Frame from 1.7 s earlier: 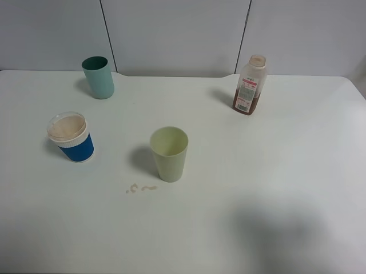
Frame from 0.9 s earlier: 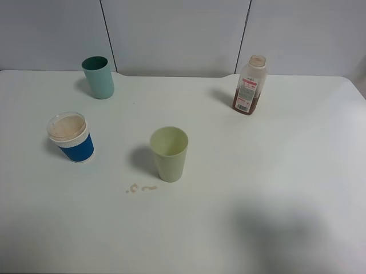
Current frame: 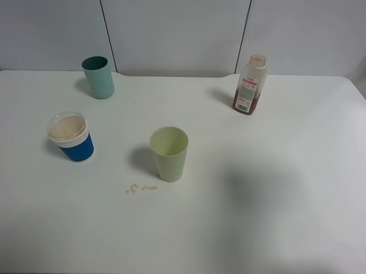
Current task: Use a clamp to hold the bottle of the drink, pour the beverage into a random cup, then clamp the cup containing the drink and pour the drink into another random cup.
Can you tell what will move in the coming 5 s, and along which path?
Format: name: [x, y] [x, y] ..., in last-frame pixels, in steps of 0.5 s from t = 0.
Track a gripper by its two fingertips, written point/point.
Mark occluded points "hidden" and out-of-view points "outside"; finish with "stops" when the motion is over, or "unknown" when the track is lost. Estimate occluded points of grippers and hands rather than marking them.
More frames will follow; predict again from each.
black robot gripper: outside outside outside [313, 110]/[343, 95] [307, 105]/[345, 84] [292, 114]/[326, 88] [277, 119]/[308, 93] [265, 118]/[296, 93] [259, 114]/[290, 90] [251, 109]/[280, 87] [239, 104]/[267, 84]

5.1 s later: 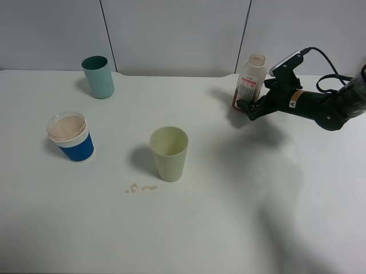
clear drink bottle with label: [249, 84] [248, 84] [246, 83] [238, 75] [227, 68] [199, 69] [183, 49] [164, 43] [142, 54] [123, 62] [109, 69]
black robot gripper: [237, 103]/[265, 82] [232, 100]/[259, 82] [226, 98]/[253, 81] [219, 90]/[245, 75] [209, 84]/[236, 70] [185, 88]/[210, 71] [169, 69]/[194, 51] [153, 62]/[176, 44] [133, 73]/[154, 52] [117, 82]/[135, 58] [106, 89]/[120, 62]

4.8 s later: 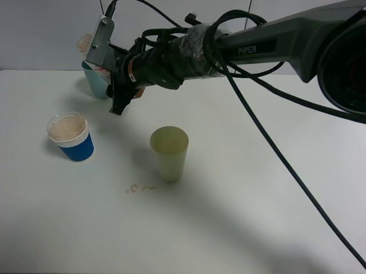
clear drink bottle with label: [112, 68] [102, 69] [92, 70] [94, 80] [96, 89] [97, 90] [100, 92] [102, 94] [102, 94] [99, 94] [104, 94]
black robot gripper: [108, 89]/[123, 62] [102, 89]/[113, 60] [97, 89]/[104, 58] [100, 98]/[104, 67] [106, 107]/[105, 75] [108, 107]/[105, 75] [113, 108]/[107, 76] [115, 109]/[108, 77] [115, 109]/[109, 78] [111, 110]/[106, 78] [116, 109]/[110, 78]

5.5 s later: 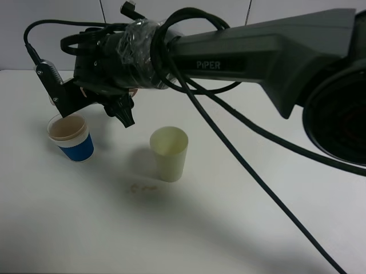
clear drink bottle with label: [95, 91] [96, 98] [99, 98] [101, 96] [99, 95] [98, 95] [97, 93] [97, 92] [98, 90] [98, 89] [98, 87]
black robot gripper: [107, 107]/[102, 75] [110, 112]/[101, 80] [114, 111]/[103, 80] [117, 109]/[104, 79] [115, 108]/[101, 78] [114, 107]/[101, 77] [114, 105]/[99, 75] [115, 104]/[99, 74] [116, 101]/[98, 72] [116, 99]/[98, 71] [117, 97]/[97, 69]

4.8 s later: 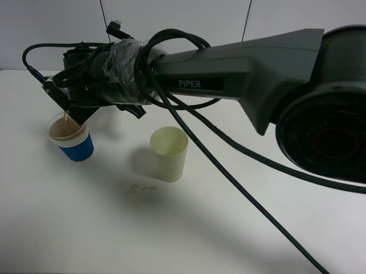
clear drink bottle with label: [98, 88] [98, 86] [98, 84] [97, 82] [97, 80] [93, 78] [91, 76] [90, 73] [86, 71] stops
black robot gripper: [116, 98]/[97, 70] [117, 95]/[96, 68] [117, 93]/[95, 67] [117, 90]/[93, 65] [116, 86]/[91, 64] [113, 81]/[85, 63] [111, 78]/[82, 61] [109, 75]/[78, 60] [105, 71]/[72, 59] [102, 70]/[69, 59] [102, 70]/[69, 59]

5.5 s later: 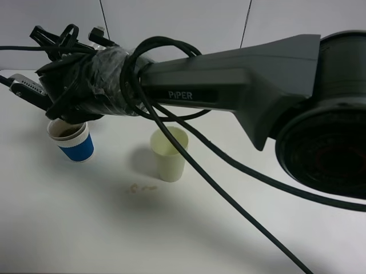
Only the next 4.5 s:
clear drink bottle with label: [83, 71] [106, 61] [139, 30] [161, 28] [172, 44] [189, 64] [205, 66] [200, 72] [192, 79] [193, 79]
black robot gripper: [101, 70]/[68, 59] [116, 73]/[105, 48] [136, 50]/[152, 23] [153, 46]/[176, 28] [159, 58]/[185, 43] [177, 77]/[201, 63] [192, 79]/[216, 65] [187, 86]/[212, 72] [179, 94]/[203, 79] [179, 94]/[204, 80]

